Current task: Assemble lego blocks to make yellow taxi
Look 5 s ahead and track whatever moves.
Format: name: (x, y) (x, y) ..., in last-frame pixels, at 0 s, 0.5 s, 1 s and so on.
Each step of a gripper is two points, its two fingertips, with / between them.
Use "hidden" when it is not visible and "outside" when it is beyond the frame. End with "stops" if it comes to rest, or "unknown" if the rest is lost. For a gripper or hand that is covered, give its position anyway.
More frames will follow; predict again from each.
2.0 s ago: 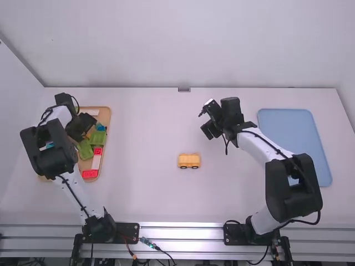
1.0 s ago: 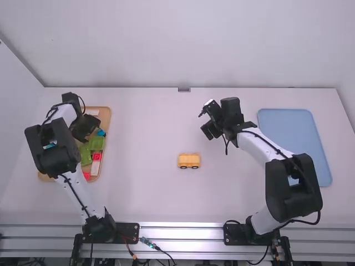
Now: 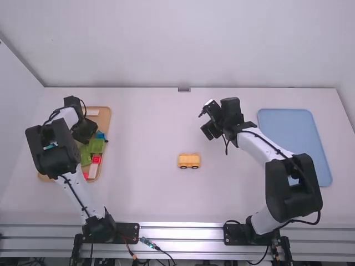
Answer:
yellow roof block: hidden hidden hidden hidden (82, 115) hidden (156, 134) (165, 139) (175, 144) (177, 154) (178, 166)
blue propeller block: (101, 137) (105, 137) (109, 137) (112, 138) (115, 138) (115, 138) hidden hidden (115, 138) hidden hidden
robot's left gripper: (88, 142)/(94, 133) (90, 142)/(94, 136) (90, 140)/(92, 137) (89, 139)/(91, 137) (86, 116)/(89, 114) (128, 108)/(131, 107) (156, 138)/(158, 140) (164, 140)/(165, 142) (173, 144)/(173, 145) (179, 159)/(179, 161) (177, 172)/(176, 174)
robot's right gripper: (203, 127)/(219, 113) (203, 127)/(219, 113) (203, 127)/(220, 113) (203, 127)/(220, 113) (200, 120)/(218, 106) (205, 118)/(222, 103) (200, 129)/(210, 114) (192, 142)/(195, 117) (195, 154)/(191, 127) (197, 168)/(189, 141) (193, 176)/(183, 154)

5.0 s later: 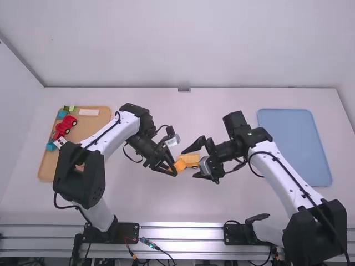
yellow roof block: (178, 166) (183, 163) (183, 162) (183, 164) (182, 164) (182, 165) (183, 161) (193, 147) (203, 134) (204, 137) (198, 143)
robot's left gripper: (177, 172)/(176, 174) (182, 167)/(181, 170) (182, 167)/(182, 169) (181, 169)/(181, 171) (182, 169)/(181, 171) (182, 170)/(181, 173) (184, 163)/(179, 177) (173, 134)/(170, 153) (176, 115)/(180, 134) (186, 125)/(190, 146) (189, 135)/(189, 157)
robot's right gripper: (193, 176)/(183, 154) (188, 172)/(179, 153) (188, 171)/(180, 155) (187, 170)/(181, 157) (185, 171)/(179, 158) (184, 169)/(180, 161) (182, 165)/(179, 157) (187, 148)/(186, 140) (207, 130)/(209, 123) (205, 142)/(207, 135) (196, 150)/(197, 142)

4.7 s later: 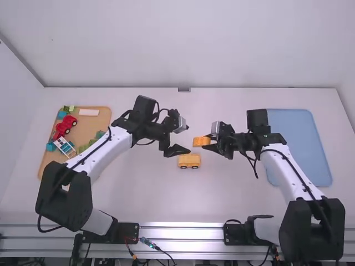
yellow roof block: (201, 142) (196, 144) (192, 145) (191, 147) (190, 147) (188, 147) (188, 147) (189, 146) (189, 146) (184, 145) (177, 142)
robot's left gripper: (188, 127)/(190, 149) (189, 136)/(189, 155) (188, 137)/(188, 156) (188, 136)/(189, 155) (188, 137)/(189, 153) (187, 139)/(188, 153) (186, 140)/(188, 152) (187, 142)/(188, 151) (187, 143)/(188, 151) (186, 142)/(187, 148) (174, 140)/(177, 146)
robot's right gripper: (203, 146)/(204, 139) (194, 152)/(195, 144) (194, 150)/(194, 142) (193, 151)/(194, 144) (190, 153)/(190, 146) (189, 152)/(189, 144) (189, 152)/(189, 144) (189, 152)/(190, 144) (190, 151)/(190, 144) (188, 160)/(189, 135) (202, 154)/(207, 130)

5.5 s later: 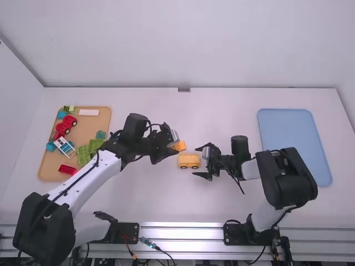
yellow roof block: (177, 146) (179, 150) (179, 150) (179, 152) (179, 154) (181, 156) (184, 158) stops
robot's left gripper: (175, 144)/(177, 150) (177, 148)/(178, 154) (177, 148)/(178, 155) (177, 151)/(178, 157) (177, 153)/(178, 159) (182, 154)/(183, 160) (183, 153)/(184, 160) (183, 155)/(184, 161) stops
robot's right gripper: (192, 172)/(195, 150) (190, 168)/(192, 148) (190, 169)/(192, 149) (189, 169)/(193, 150) (184, 169)/(186, 151) (187, 171)/(190, 154) (188, 168)/(189, 155) (188, 170)/(189, 157) (185, 168)/(185, 156) stops

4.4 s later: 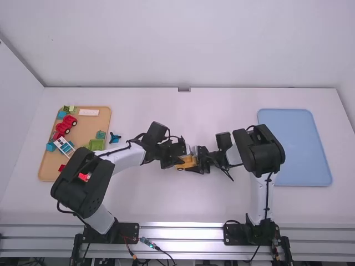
yellow roof block: (184, 159) (184, 159) (186, 160) (188, 161) (185, 162) (186, 157) (204, 141) (252, 125) (284, 131) (282, 140) hidden
yellow wheeled car base: (186, 163) (186, 163) (187, 163) (188, 163) (186, 165) (187, 160) (204, 144) (252, 128) (283, 134) (281, 144) hidden
robot's left gripper: (183, 156)/(184, 162) (184, 156)/(185, 162) (185, 157)/(186, 163) (186, 157)/(187, 163) (184, 154)/(186, 168) (170, 136)/(179, 157) (147, 129)/(163, 143) (146, 145)/(163, 156) stops
robot's right gripper: (185, 169)/(185, 157) (185, 169)/(185, 157) (185, 169)/(185, 157) (186, 169)/(186, 156) (185, 170)/(184, 158) (185, 168)/(185, 155) (193, 149)/(199, 139) (250, 132)/(264, 130) (279, 139)/(293, 141) (275, 142)/(289, 144) (273, 142)/(294, 147)

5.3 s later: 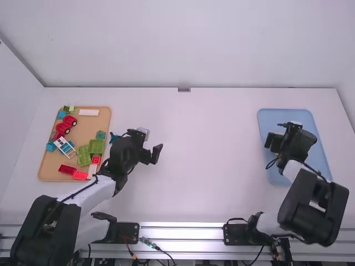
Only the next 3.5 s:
robot's left gripper: (142, 137)/(162, 145) (137, 130)/(159, 136) (127, 129)/(150, 131) (113, 125)/(133, 126) (107, 129)/(119, 130) (114, 150)/(118, 150) (117, 155)/(117, 155) unknown
robot's right gripper: (270, 133)/(293, 137) (250, 119)/(276, 116) (233, 122)/(259, 116) (247, 118)/(270, 116) (250, 137)/(263, 137) (250, 156)/(254, 156) (254, 154)/(254, 154) unknown

